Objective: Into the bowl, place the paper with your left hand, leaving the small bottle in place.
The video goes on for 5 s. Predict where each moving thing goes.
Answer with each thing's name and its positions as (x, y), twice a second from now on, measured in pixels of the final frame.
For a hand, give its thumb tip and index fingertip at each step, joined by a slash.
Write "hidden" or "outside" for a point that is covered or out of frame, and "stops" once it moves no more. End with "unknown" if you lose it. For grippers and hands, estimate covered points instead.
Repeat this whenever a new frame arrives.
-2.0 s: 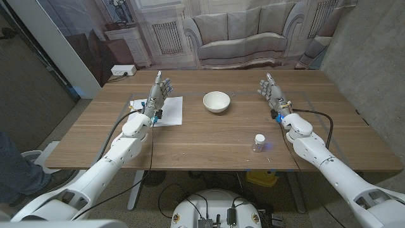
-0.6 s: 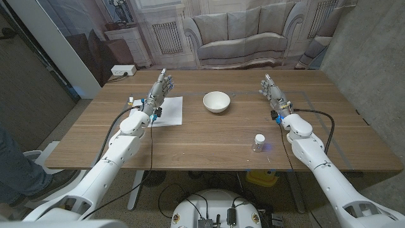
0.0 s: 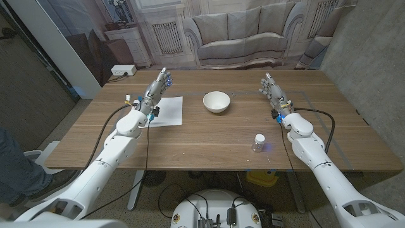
left robot hand: (165, 68)/(169, 73) (163, 66)/(166, 70) (161, 66)/(161, 68) (159, 67)/(157, 66) (158, 68)/(153, 65) (157, 69)/(151, 65) (157, 72)/(148, 66) (157, 75)/(146, 68) (159, 78)/(146, 70) (160, 80)/(147, 73) (161, 83)/(148, 75)

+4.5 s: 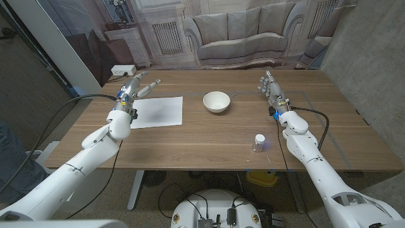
left robot hand: (160, 80)/(147, 73) (161, 83)/(148, 75) (163, 86)/(149, 77) (164, 89)/(151, 79) (164, 91)/(151, 80) (166, 93)/(153, 83) (167, 95)/(155, 85) (168, 98)/(156, 87) (169, 100)/(156, 90) (170, 102)/(157, 93) (171, 105)/(158, 95)

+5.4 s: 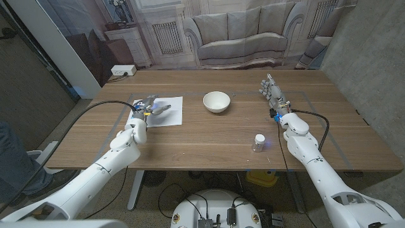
robot's left hand: (164, 101) (165, 102) (165, 102) (166, 103) (167, 105) (168, 106) (168, 108) (167, 110) (165, 110) (164, 109) (162, 107)

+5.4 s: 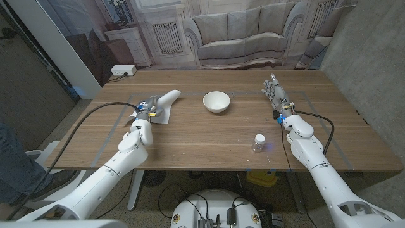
white sheet of paper: (153, 108) (151, 105) (150, 102) (150, 98) (153, 94) (155, 91) (158, 88) (163, 84) (168, 81) (173, 78) (179, 77)
left robot hand: (163, 110)/(159, 98) (161, 106)/(157, 95) (160, 103)/(156, 91) (160, 100)/(158, 88) (163, 96)/(160, 84) (166, 93)/(163, 80) (168, 89)/(166, 76) (172, 86)/(170, 73) (177, 84)/(176, 70) (182, 81)/(181, 68) (187, 80)/(187, 66)

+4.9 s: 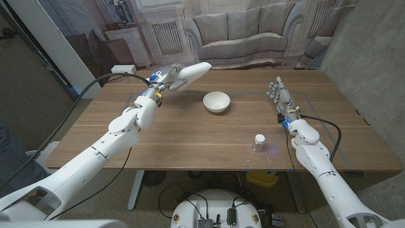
white sheet of paper: (178, 77) (185, 77) (191, 78) (198, 79) (204, 81) (210, 84) (214, 87) (217, 90) (218, 92) (217, 94) (216, 96)
left robot hand: (186, 80)/(186, 67) (193, 81)/(193, 66) (199, 82)/(199, 67) (205, 83)/(207, 68) (211, 85)/(213, 69) (217, 88)/(219, 73) (220, 92)/(223, 77) (223, 95)/(226, 81) (224, 98)/(227, 83) stops
right robot hand: (278, 77)/(271, 83) (278, 77)/(272, 83) (279, 78)/(272, 84) (280, 78)/(273, 84) (281, 79)/(274, 84) (283, 79)/(275, 84) (284, 79)/(277, 85) stops

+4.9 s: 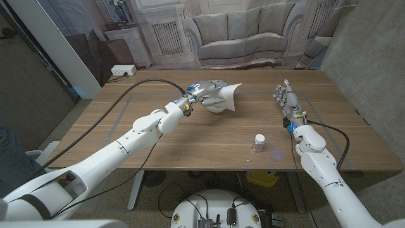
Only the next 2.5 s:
white sheet of paper: (216, 96) (216, 97) (215, 103) (192, 113) stops

